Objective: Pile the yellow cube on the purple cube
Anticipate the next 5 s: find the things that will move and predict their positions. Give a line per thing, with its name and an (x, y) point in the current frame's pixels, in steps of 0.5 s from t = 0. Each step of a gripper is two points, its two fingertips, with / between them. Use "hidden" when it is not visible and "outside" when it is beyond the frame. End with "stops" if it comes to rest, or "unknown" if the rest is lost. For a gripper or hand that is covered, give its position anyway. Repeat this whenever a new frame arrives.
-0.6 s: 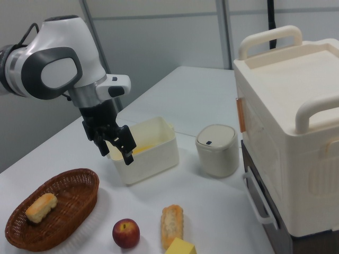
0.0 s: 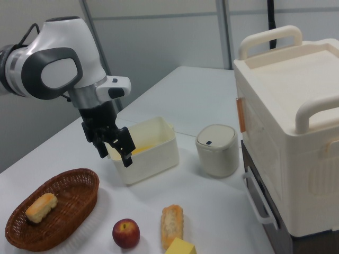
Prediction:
yellow cube: (181, 252) (181, 252) (181, 252) (181, 252) (181, 252) (181, 252) (181, 252) (183, 252) (185, 251) (190, 247) hidden
gripper: (129, 165)/(106, 157) (145, 176)/(122, 166) (172, 215)/(145, 201) (196, 248)/(170, 235) outside outside outside/(168, 248) outside/(169, 250) outside/(177, 251) outside/(184, 248) outside

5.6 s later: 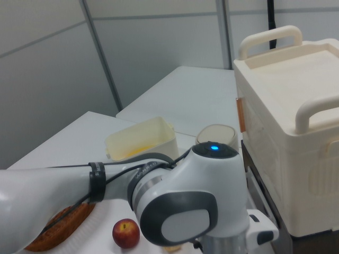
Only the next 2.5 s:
gripper: outside outside outside outside (198, 210)/(169, 198) (157, 169)/(136, 159)

